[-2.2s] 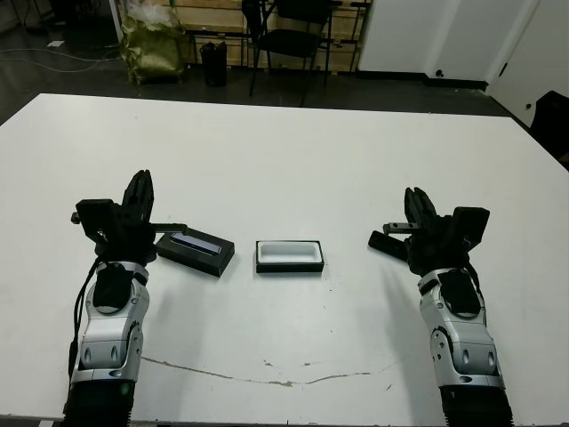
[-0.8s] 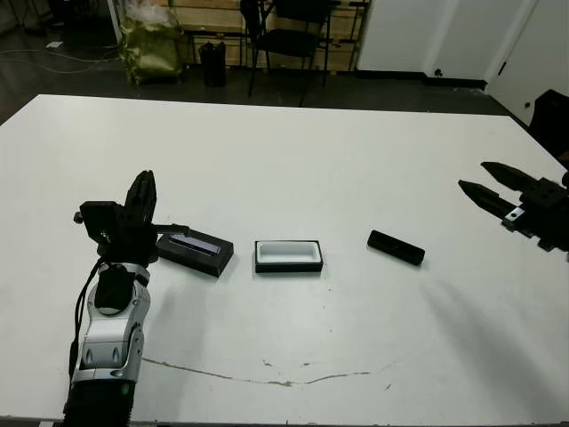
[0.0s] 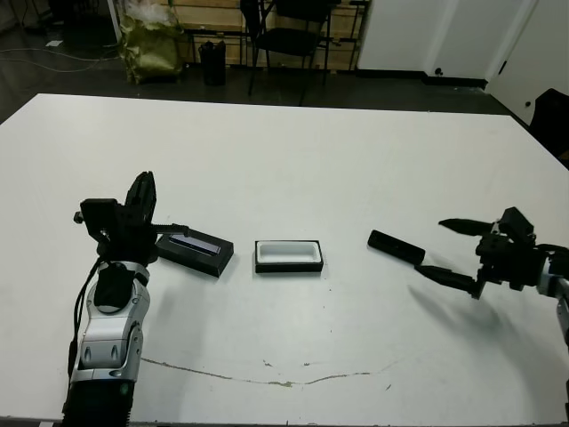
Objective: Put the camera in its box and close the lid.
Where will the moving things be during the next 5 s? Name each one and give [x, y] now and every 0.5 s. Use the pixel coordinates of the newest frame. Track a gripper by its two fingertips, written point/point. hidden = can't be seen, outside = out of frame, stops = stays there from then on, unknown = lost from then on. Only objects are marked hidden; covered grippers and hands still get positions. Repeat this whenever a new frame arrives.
slim black camera: [397, 247] [397, 247] [397, 247] [397, 247] [397, 247] [397, 239] [397, 237] [399, 203] [353, 188] [311, 209] [310, 233]
right gripper: [414, 267]/[438, 222] [407, 270]/[429, 229] [403, 270]/[424, 233] [400, 267]/[420, 234] [397, 265]/[417, 235] [403, 252]/[413, 236] [405, 249]/[411, 236] [406, 218]/[412, 206] [364, 202]/[368, 186] [325, 221]/[326, 201] [325, 242]/[323, 222]

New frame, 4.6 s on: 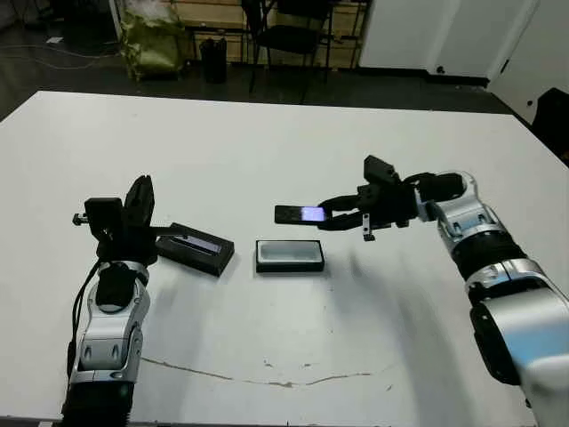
slim black camera: [303, 215] [311, 238] [309, 247] [302, 245] [296, 241] [297, 241] [292, 244] [291, 244] [293, 245] [290, 235] [291, 222]
right gripper: [317, 227]/[318, 206] [327, 246]/[324, 226] [326, 254]/[322, 235] [320, 252]/[316, 233] [314, 247]/[310, 228] [315, 247]/[309, 228] [311, 248]/[304, 229] [310, 248]/[303, 229] [311, 249]/[305, 231] [309, 242]/[304, 223] [309, 232]/[306, 212]

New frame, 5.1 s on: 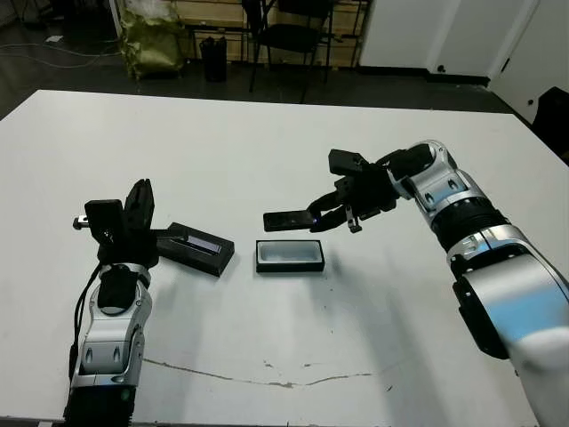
slim black camera: [292, 221] [300, 231] [300, 244] [298, 246] [294, 248] [287, 246] [284, 246] [288, 251] stops
right gripper: [310, 230]/[307, 211] [318, 240]/[313, 221] [319, 250]/[313, 232] [317, 252]/[311, 234] [314, 254]/[308, 235] [306, 250]/[299, 231] [303, 250]/[296, 231] [300, 258]/[286, 237] [300, 262]/[279, 225] [301, 194]/[308, 154] [333, 154]/[351, 134]

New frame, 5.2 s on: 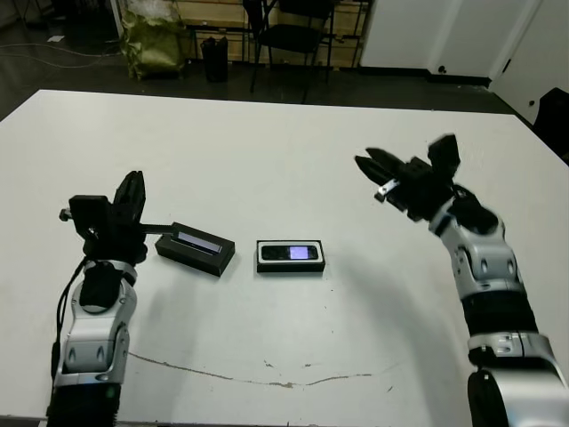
left gripper: [134, 172]/[140, 172] [126, 152]/[133, 154] [161, 153]/[165, 158] [177, 152]/[180, 158] [179, 169]/[181, 174] [192, 180]/[192, 185] [188, 195]/[187, 201] [185, 210]/[183, 215] [185, 218]/[182, 223] [182, 223]/[178, 228] [176, 227]/[172, 232]
right gripper: [355, 157]/[366, 149] [381, 170]/[389, 166] [392, 173]/[400, 170] [397, 175]/[406, 173] [398, 177]/[406, 175] [398, 179]/[406, 178] [399, 178]/[408, 176] [401, 179]/[410, 178] [403, 178]/[412, 176] [405, 178]/[413, 176] [409, 176]/[417, 174]

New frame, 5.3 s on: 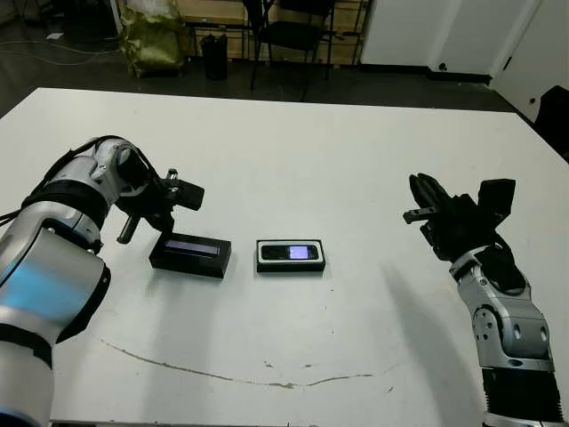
black box lid: [190, 254] [190, 258] [191, 262] [194, 266] [197, 271] [203, 282] [204, 285] stops
left gripper: [172, 229]/[169, 234] [171, 234]/[167, 239] [169, 239]/[164, 244] [164, 249]/[159, 254] [168, 261]/[163, 265] [173, 280]/[167, 284] [164, 227]/[162, 232] [141, 181]/[145, 187] [151, 207]/[177, 219] [157, 259]/[196, 291] [153, 287]/[197, 318]
right gripper: [411, 175]/[420, 173] [411, 176]/[420, 175] [412, 177]/[421, 175] [412, 176]/[421, 174] [413, 175]/[422, 173] [413, 175]/[421, 173] [412, 177]/[421, 175] [410, 178]/[419, 177] [408, 181]/[417, 180] [410, 188]/[419, 186] [409, 191]/[418, 189]

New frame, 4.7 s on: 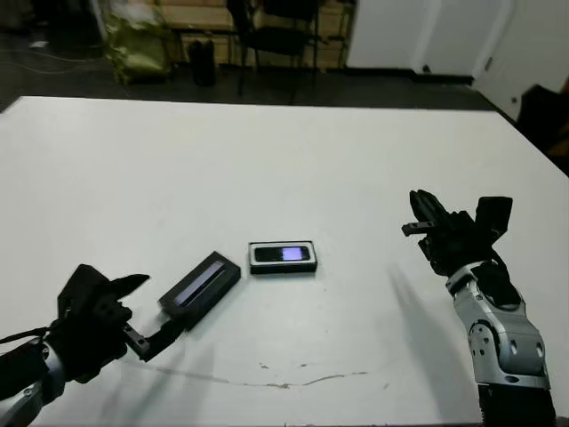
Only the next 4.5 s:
black box lid: [199, 291] [206, 288] [204, 289] [196, 292] [195, 291] [192, 287] [194, 277] [183, 263] [173, 248] [169, 242]
left gripper: [149, 277]/[188, 318] [155, 290]/[200, 318] [157, 288]/[204, 314] [166, 270]/[219, 297] [171, 269]/[219, 295] [173, 281]/[211, 297] [182, 277]/[209, 293] [184, 280]/[203, 291] [187, 282]/[198, 288] [188, 283]/[196, 287]

